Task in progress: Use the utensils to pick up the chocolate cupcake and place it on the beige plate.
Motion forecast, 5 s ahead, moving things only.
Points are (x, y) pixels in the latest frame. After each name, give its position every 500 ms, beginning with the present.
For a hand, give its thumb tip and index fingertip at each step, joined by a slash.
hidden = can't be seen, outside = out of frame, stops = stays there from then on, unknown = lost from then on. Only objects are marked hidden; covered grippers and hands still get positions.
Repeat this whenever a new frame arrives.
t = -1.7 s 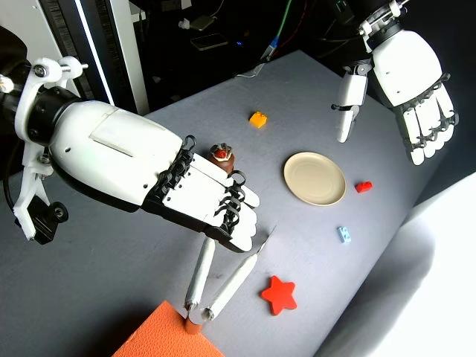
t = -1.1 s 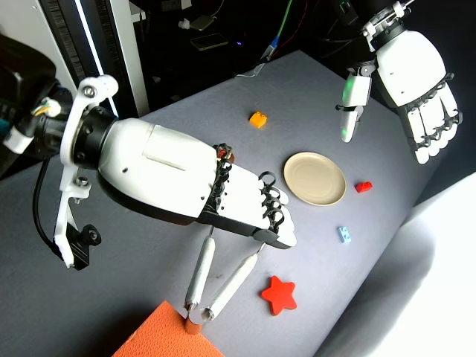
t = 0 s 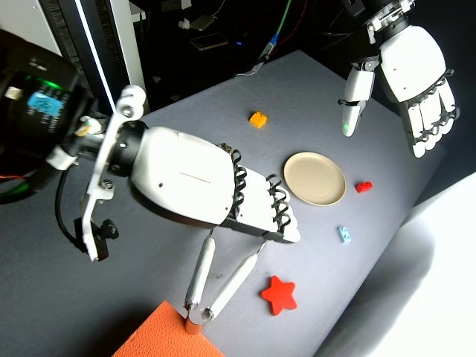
left robot hand: (223, 193)/(287, 198) (221, 215)/(289, 222) (218, 237)/(291, 246) (213, 250)/(287, 260) (206, 259)/(282, 273) (204, 264)/(281, 280) (204, 266)/(280, 280) (204, 266)/(280, 280) (201, 268)/(277, 281) stops

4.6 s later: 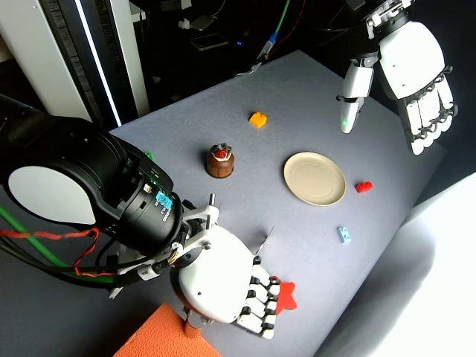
metal tongs with white handles: (221, 275) (222, 276) (222, 278) (222, 280) (223, 281) (224, 282) (225, 283) (227, 284) (226, 282) (223, 279) (223, 269)
left robot hand: (198, 271)/(274, 284) (201, 271)/(277, 280) (199, 273)/(274, 282) (197, 275)/(271, 283) (198, 276)/(271, 283) (198, 276)/(271, 283) (201, 278)/(269, 283) (203, 279)/(265, 281) (204, 277)/(257, 278) (205, 274)/(249, 274) (206, 264)/(248, 266)

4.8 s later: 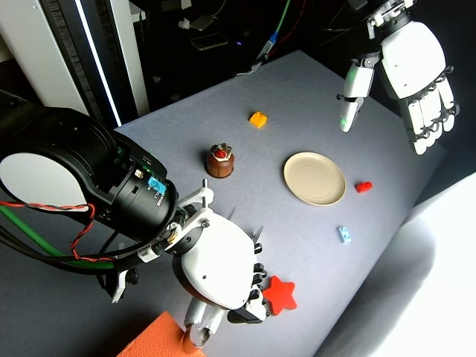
metal tongs with white handles: (222, 277) (224, 257) (227, 229) (229, 196) (227, 180) (223, 179) (220, 182) (221, 184) (223, 185) (222, 188) (223, 191)
left robot hand: (205, 272)/(248, 273) (207, 252)/(249, 254) (208, 223)/(252, 228) (208, 189)/(252, 197) (206, 176)/(249, 182) (201, 176)/(244, 181) (198, 179)/(240, 182) (200, 181)/(242, 183) (202, 184)/(244, 184) (202, 189)/(244, 186) (205, 193)/(244, 187)

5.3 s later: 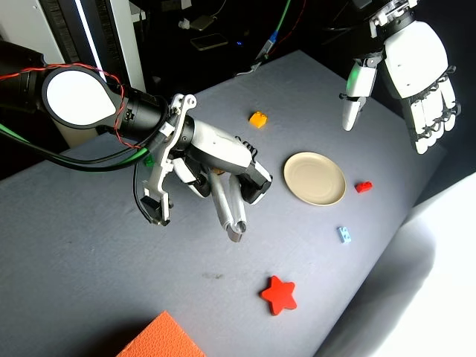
metal tongs with white handles: (224, 190) (223, 181) (219, 184) (217, 184) (225, 189) (236, 194) (262, 196) (289, 198) (292, 203) (295, 208) (303, 211)
chocolate cupcake: (219, 159) (214, 154) (213, 155) (213, 155) hidden hidden hidden (283, 154) hidden hidden hidden
left robot hand: (206, 193)/(245, 185) (205, 188)/(242, 177) (202, 190)/(236, 181) (201, 191)/(234, 183) (207, 192)/(241, 190) (216, 193)/(252, 195) (242, 195)/(279, 195) (268, 196)/(307, 195) (272, 200)/(309, 202) (276, 204)/(311, 210) (284, 208)/(319, 214)

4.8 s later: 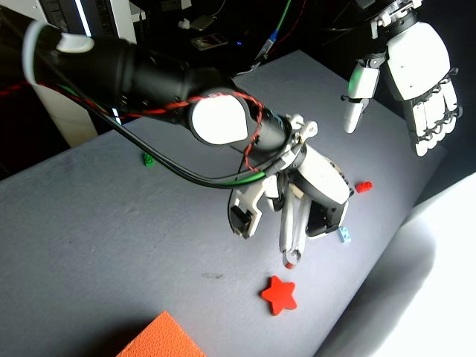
metal tongs with white handles: (297, 211) (312, 211) (326, 209) (334, 206) (331, 202) (332, 201) (332, 202) (333, 202) stops
beige plate: (315, 178) (315, 178) (315, 178) (317, 175) (318, 170) stops
left robot hand: (278, 207)/(312, 214) (293, 210)/(328, 213) (309, 210)/(344, 210) (317, 207)/(352, 206) (314, 204)/(348, 200) (315, 202)/(349, 199) (315, 202)/(352, 201) (316, 203)/(354, 201) (316, 203)/(355, 201) (316, 204)/(358, 201) (317, 204)/(359, 201)
right robot hand: (349, 131)/(422, 153) (355, 132)/(426, 153) (358, 132)/(428, 153) (359, 133)/(429, 154) stops

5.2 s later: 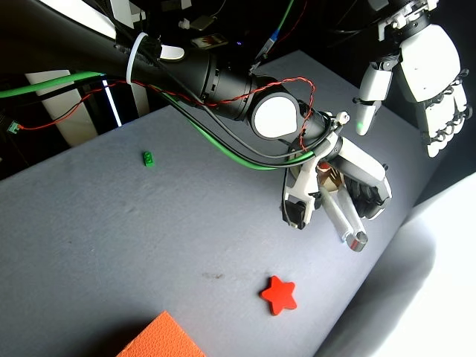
metal tongs with white handles: (337, 203) (337, 208) (340, 209) (351, 216) (333, 224) (290, 218) (253, 208) (240, 207) (240, 203) stops
left robot hand: (318, 205)/(359, 202) (317, 211)/(361, 208) (318, 213)/(363, 210) (325, 218)/(375, 215) (307, 224)/(361, 223) (267, 217)/(318, 218) (232, 207)/(277, 209) (219, 207)/(270, 209) (213, 203)/(275, 202) (202, 199)/(264, 193) (168, 198)/(236, 189)

